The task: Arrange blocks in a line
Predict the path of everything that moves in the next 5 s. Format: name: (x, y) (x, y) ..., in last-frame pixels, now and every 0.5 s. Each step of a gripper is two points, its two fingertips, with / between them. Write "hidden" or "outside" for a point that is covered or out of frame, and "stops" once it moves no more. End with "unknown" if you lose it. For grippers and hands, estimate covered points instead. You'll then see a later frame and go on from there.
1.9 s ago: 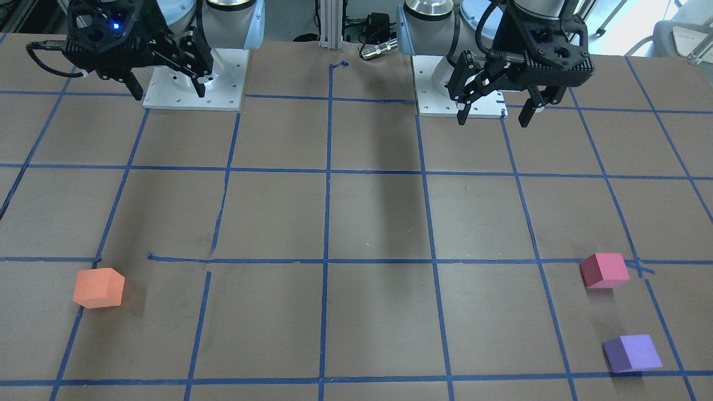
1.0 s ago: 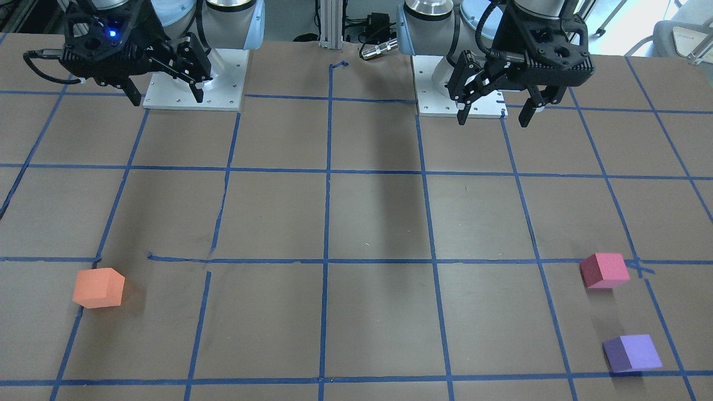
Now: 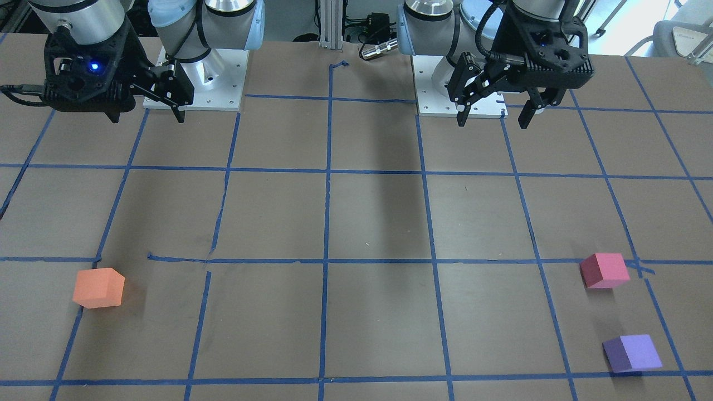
orange block: (99, 288) (99, 288) (99, 288) (99, 288) (99, 288) (99, 288) (104, 285) (110, 282) (115, 279) (188, 291) (262, 304)
robot's right gripper: (181, 119)/(121, 119) (186, 124)/(128, 124) (175, 150)/(117, 152) (123, 208)/(64, 217) (103, 254)/(48, 263) (108, 282)/(58, 290) (117, 290)/(70, 298) (112, 294)/(81, 299) (130, 286)/(100, 289) (220, 285)/(190, 287) (297, 303)/(268, 308)

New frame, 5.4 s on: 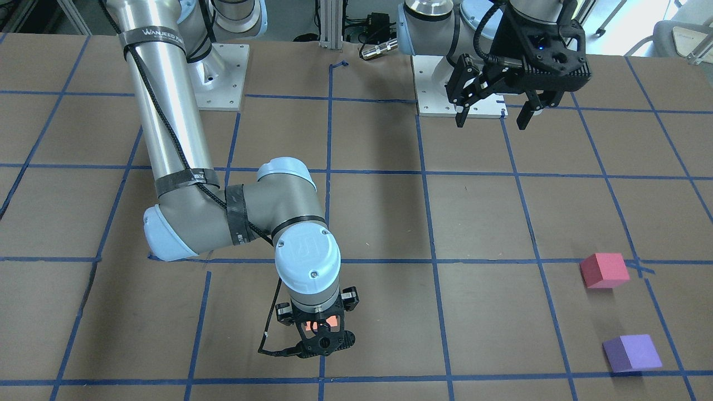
orange block: (320, 314) (338, 311) (345, 306) stops
robot's left gripper: (516, 126)/(460, 125) (517, 126)/(461, 124) (517, 126)/(461, 124) (517, 126)/(461, 124) (518, 131)/(462, 129) (520, 138)/(465, 137) (481, 188)/(430, 187) (421, 249)/(374, 252) (379, 285)/(332, 287) (374, 297)/(329, 298) (364, 303)/(320, 306)
robot's right gripper: (332, 311)/(305, 317) (351, 310)/(325, 315) (356, 305)/(331, 309) (361, 303)/(331, 308) (367, 291)/(322, 296) (306, 258)/(251, 260) (228, 204)/(168, 210) (185, 161)/(125, 167) (177, 154)/(117, 158) (179, 147)/(118, 152) (185, 135)/(127, 134)

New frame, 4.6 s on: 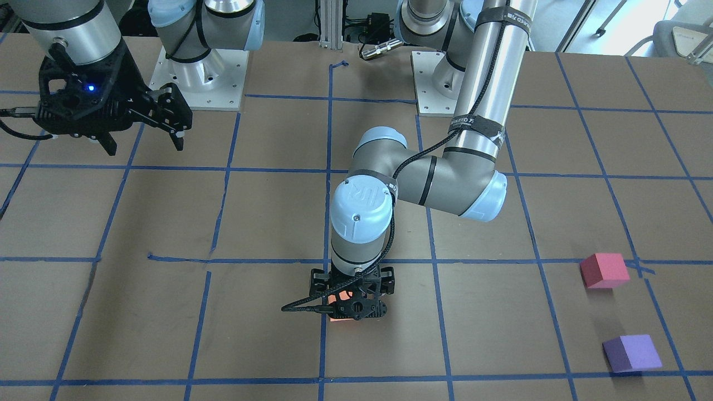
orange block: (345, 301) (345, 301) (345, 301) (345, 301) (373, 300) (416, 298) (534, 298) (595, 299) (623, 301) (626, 303) (619, 304)
robot's left gripper: (372, 298)/(328, 300) (364, 303)/(320, 307) (365, 302)/(322, 305) (361, 301)/(327, 304) (363, 301)/(338, 302) (427, 297)/(400, 300) (546, 291)/(520, 295) (627, 306)/(600, 310) (642, 302)/(618, 305) (636, 302)/(612, 303) (631, 306)/(607, 305)
robot's right gripper: (179, 147)/(118, 151) (186, 133)/(128, 132) stops

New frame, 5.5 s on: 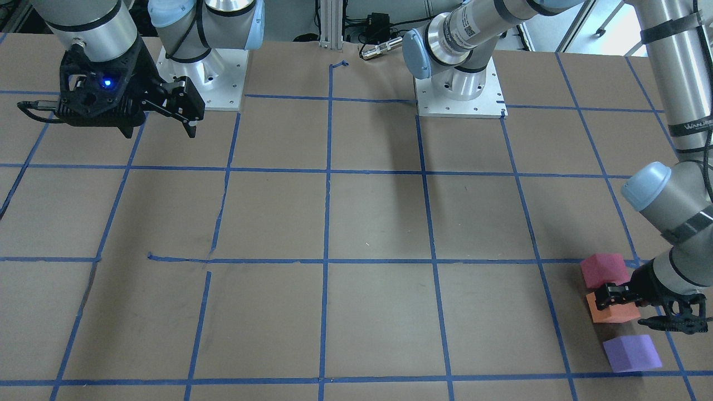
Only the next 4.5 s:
robot's left gripper: (623, 305)/(599, 305) (624, 305)/(600, 305) (624, 305)/(600, 304) (624, 305)/(600, 305) (630, 305)/(601, 304) (647, 304)/(605, 303) (641, 268)/(598, 266) (622, 199)/(578, 202) (509, 181)/(460, 191) (469, 164)/(416, 170)

